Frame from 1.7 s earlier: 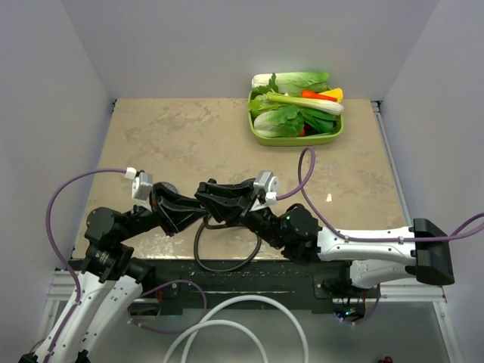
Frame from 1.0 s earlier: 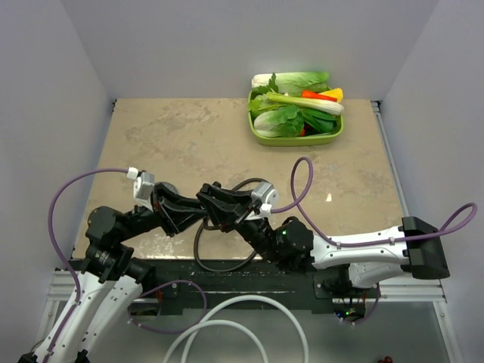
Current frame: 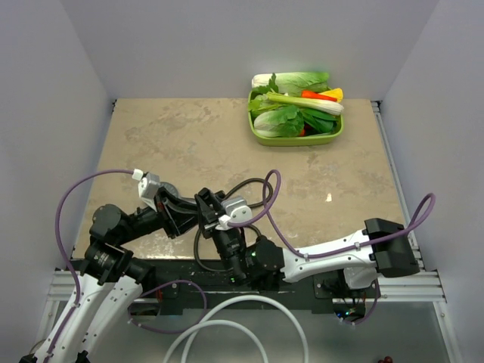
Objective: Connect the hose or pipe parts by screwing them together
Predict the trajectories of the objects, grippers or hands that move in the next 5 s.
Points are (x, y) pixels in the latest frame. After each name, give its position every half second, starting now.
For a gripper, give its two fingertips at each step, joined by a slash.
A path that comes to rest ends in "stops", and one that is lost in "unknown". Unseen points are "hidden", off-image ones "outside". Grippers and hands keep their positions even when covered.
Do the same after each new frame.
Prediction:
black T-shaped valve fitting: (209, 202) (206, 202) (227, 254) (256, 318) hidden hidden hidden hidden hidden (273, 212) (273, 212)
robot's left gripper: (205, 207)/(207, 212) (204, 207)/(206, 211) (191, 181)/(194, 186) (189, 180)/(193, 185) (193, 181)/(197, 186) (194, 182)/(198, 187) (194, 183)/(198, 187) (196, 184)/(199, 189) (196, 186)/(200, 191) (198, 191)/(201, 196) (198, 194)/(201, 200)
robot's right gripper: (196, 197)/(204, 194) (195, 197)/(203, 195) (183, 223)/(202, 215) (205, 205)/(227, 198) (235, 305)/(250, 291) (259, 316)/(273, 305) (253, 315)/(260, 309) (248, 258)/(252, 256) (282, 207)/(287, 207) (272, 202)/(284, 202) (271, 200)/(281, 201)

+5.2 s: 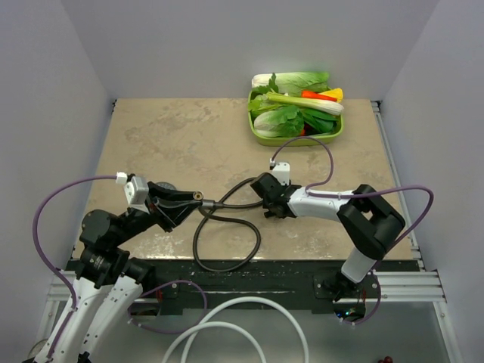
black T-shaped valve fitting: (273, 212) (268, 201) (254, 172) (239, 164) (222, 188) (207, 209) (204, 211) (202, 213) (202, 213) (204, 211) (205, 209)
robot's left gripper: (198, 194)/(201, 200) (198, 194)/(201, 200) (205, 208)/(207, 215) (209, 216)/(209, 223) (209, 212)/(208, 219) (208, 211)/(207, 218) (207, 211)/(206, 219) (206, 212)/(205, 219) (206, 213)/(205, 221) (206, 212)/(205, 219) (205, 209)/(204, 216)
robot's right gripper: (271, 201)/(281, 201) (276, 207)/(284, 207) (271, 198)/(275, 198) (225, 152)/(228, 148) (201, 185)/(202, 178) (203, 201)/(201, 193) (195, 206)/(193, 199) (195, 207)/(193, 200) (199, 206)/(197, 199) (200, 203)/(198, 197) (200, 201)/(198, 194)

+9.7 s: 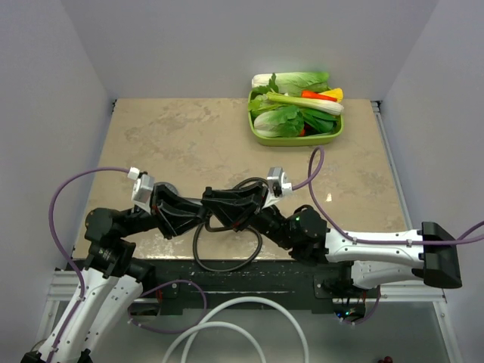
dark flexible shower hose: (231, 225) (231, 225) (231, 225) (231, 225) (231, 224) (231, 222) (230, 221) (226, 220) stops
black T-shaped valve fitting: (207, 203) (209, 203) (210, 204) (210, 205) (208, 205) (195, 211) (181, 216) hidden hidden hidden (179, 220)
robot's left gripper: (208, 209)/(208, 215) (208, 209)/(209, 215) (208, 209)/(208, 214) (207, 208)/(208, 213) (207, 205)/(208, 210) (198, 187)/(200, 193) (204, 185)/(208, 189) (177, 179)/(182, 182) (163, 180)/(169, 182) (165, 179)/(171, 182) (171, 177)/(177, 179)
robot's right gripper: (202, 201)/(205, 195) (203, 201)/(208, 196) (204, 202)/(210, 198) (203, 201)/(210, 198) (204, 204)/(211, 201) (205, 225)/(205, 225) (228, 198)/(228, 198) (194, 227)/(204, 217) (174, 236)/(182, 225) (171, 225)/(179, 215) (181, 220)/(182, 219)

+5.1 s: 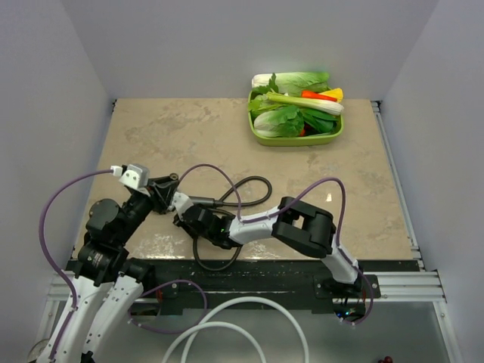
black T-shaped valve fitting: (179, 220) (219, 216) hidden hidden (266, 227) (270, 228) (269, 226) (268, 215) (264, 181) (254, 160) (231, 165)
robot's left gripper: (172, 177)/(178, 180) (175, 178)/(180, 181) (187, 189)/(191, 194) (186, 201)/(189, 208) (186, 204)/(189, 210) (186, 209)/(189, 216) (191, 211)/(193, 218) (189, 213)/(191, 220) (196, 208)/(198, 215) (211, 197)/(212, 203) (212, 192)/(213, 199)
robot's right gripper: (183, 223)/(185, 221) (198, 250)/(199, 246) (259, 220)/(263, 219) (268, 231)/(281, 228) (260, 221)/(283, 224) (268, 217)/(287, 224) (263, 211)/(276, 216) (263, 217)/(273, 220) (261, 210)/(265, 210) (240, 139)/(245, 134) (207, 168)/(209, 159)

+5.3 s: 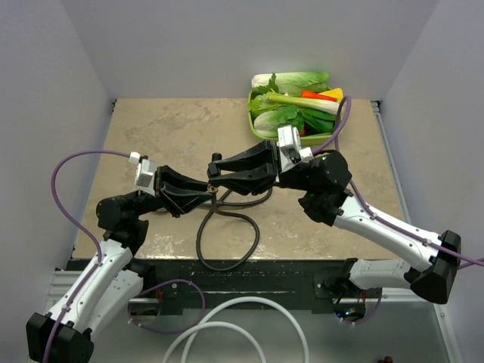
black T-shaped valve fitting: (215, 169) (213, 171) (211, 174) (211, 173) (212, 171) (212, 170) (212, 168) (212, 166) (214, 165) (210, 161) (204, 156)
robot's left gripper: (214, 187)/(214, 193) (214, 185)/(214, 191) (214, 184)/(214, 191) (214, 184)/(214, 190) (214, 182)/(214, 188) (213, 182)/(213, 188) (211, 180)/(211, 186) (209, 178)/(209, 184) (208, 175)/(208, 181) (203, 168)/(204, 174) (202, 167)/(203, 173)
robot's right gripper: (210, 175)/(209, 166) (213, 173)/(212, 165) (209, 174)/(206, 168) (209, 174)/(206, 168) (210, 173)/(208, 166) (210, 178)/(209, 170) (210, 176)/(209, 168) (205, 172)/(206, 164) (208, 167)/(211, 160) (199, 157)/(202, 150) (194, 156)/(197, 149)

